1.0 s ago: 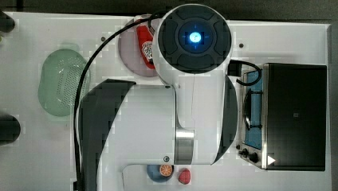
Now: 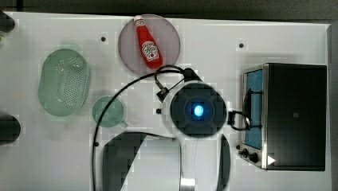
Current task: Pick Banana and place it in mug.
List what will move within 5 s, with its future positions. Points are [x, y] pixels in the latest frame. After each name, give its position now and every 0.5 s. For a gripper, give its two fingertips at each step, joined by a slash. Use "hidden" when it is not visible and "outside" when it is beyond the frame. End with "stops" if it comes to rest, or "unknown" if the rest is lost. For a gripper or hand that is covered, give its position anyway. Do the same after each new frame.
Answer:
yellow peeled banana: hidden [172, 112] [172, 112] hidden hidden hidden hidden [123, 121] [103, 123] [102, 127] hidden
robot gripper: [178, 127]/[178, 98] [175, 123]/[176, 99] [173, 120]/[176, 103] [174, 119]/[177, 104] [175, 117]/[178, 105] [172, 117]/[174, 107] [151, 122]/[151, 112] [130, 126]/[127, 116] [106, 130]/[103, 119] [105, 133]/[101, 123] [117, 128]/[112, 114]

